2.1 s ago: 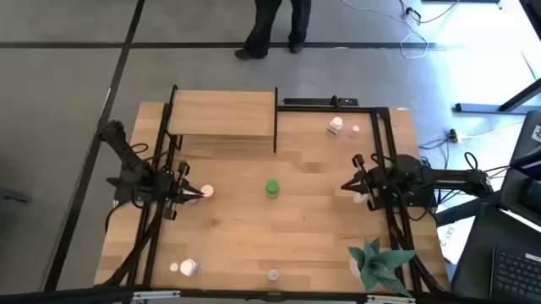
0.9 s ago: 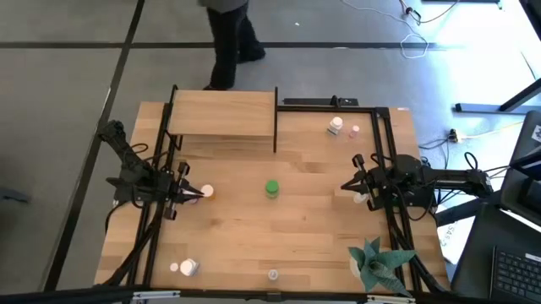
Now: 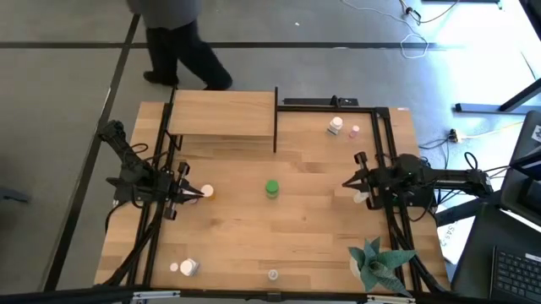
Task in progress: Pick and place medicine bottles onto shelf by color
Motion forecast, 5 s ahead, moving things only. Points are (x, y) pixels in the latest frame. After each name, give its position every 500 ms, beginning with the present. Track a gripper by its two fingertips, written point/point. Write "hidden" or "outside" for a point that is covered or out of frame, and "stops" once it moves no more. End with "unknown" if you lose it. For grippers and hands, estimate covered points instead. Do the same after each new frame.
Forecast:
robot's left gripper: (203, 195)/(202, 196) (203, 195)/(202, 196) (203, 189)/(203, 190) (203, 180)/(203, 181) (198, 166)/(198, 167) (197, 161)/(197, 163) (191, 153)/(191, 154) (188, 140)/(188, 141) (192, 151)/(193, 153) (219, 176)/(219, 177) (226, 157)/(226, 159)
robot's right gripper: (342, 184)/(342, 183) (345, 155)/(345, 155) (329, 140)/(329, 140) (327, 131)/(327, 130) (320, 137)/(323, 132) (318, 129)/(327, 123) (323, 121)/(332, 117) (328, 126)/(337, 121) (331, 122)/(340, 116) (334, 124)/(341, 117) (334, 129)/(340, 121)

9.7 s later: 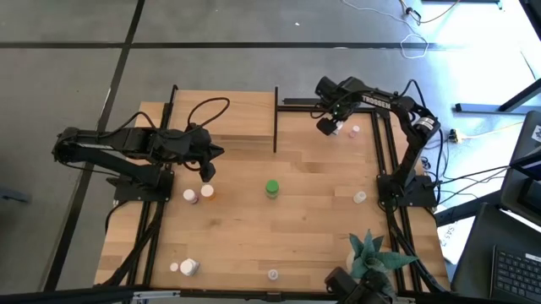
white bottle with blue label: (335, 126) (335, 126) (334, 126) (333, 126) (333, 126) hidden hidden hidden hidden (282, 105) (278, 107)
robot's right gripper: (332, 129)/(342, 120) (332, 129)/(342, 119) (332, 128)/(340, 121) (332, 127)/(338, 122) (333, 128)/(338, 122) (333, 133)/(337, 126) (324, 143)/(328, 135) (312, 145)/(316, 137) (307, 129)/(312, 121) (291, 109)/(296, 100) (278, 109)/(282, 100)

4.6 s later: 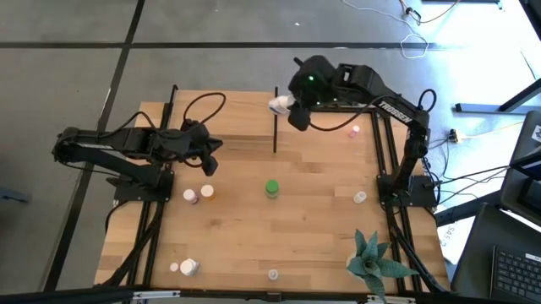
white bottle with blue label: (282, 105) (277, 108) (272, 111) (269, 112) (269, 113) (269, 113) (270, 114) (270, 115) (270, 115) stops
robot's left gripper: (223, 141)/(224, 142) (224, 141)/(225, 142) (226, 138)/(227, 140) (223, 119)/(227, 123) (225, 117)/(228, 123) (230, 126)/(233, 132) (231, 130)/(235, 136) stops
robot's right gripper: (287, 107)/(292, 98) (278, 109)/(282, 100) (276, 114)/(279, 104) (275, 117)/(278, 107) (275, 117)/(278, 107) (275, 117)/(278, 107) (277, 119)/(280, 109) (277, 119)/(280, 109) (277, 119)/(280, 109) (275, 123)/(278, 113) (275, 122)/(278, 113)

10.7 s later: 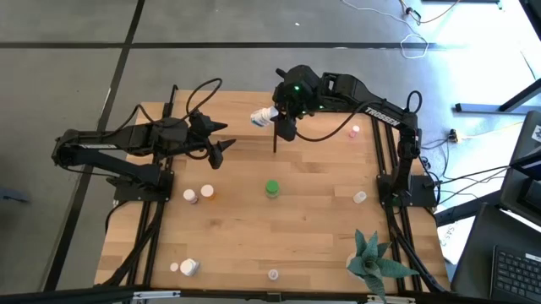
white bottle with blue label: (264, 117) (264, 118) (263, 122) (260, 124) (254, 131) (252, 133) (251, 133) (250, 133) (245, 132) (220, 125) (194, 118)
robot's left gripper: (229, 125)/(236, 139) (229, 125)/(236, 139) (229, 124)/(236, 139) (234, 120)/(240, 136) (247, 122)/(252, 139) (252, 126)/(256, 142) (252, 128)/(255, 139) (253, 130)/(255, 138) (246, 126)/(248, 134) (216, 108)/(220, 115) (189, 105)/(194, 111)
robot's right gripper: (271, 119)/(275, 110) (271, 121)/(274, 111) (270, 125)/(272, 115) (268, 127)/(270, 117) (260, 135)/(260, 124) (259, 137)/(259, 126) (259, 137)/(259, 126) (258, 138)/(259, 125) (259, 137)/(260, 122) (263, 132)/(264, 116) (260, 130)/(261, 114)

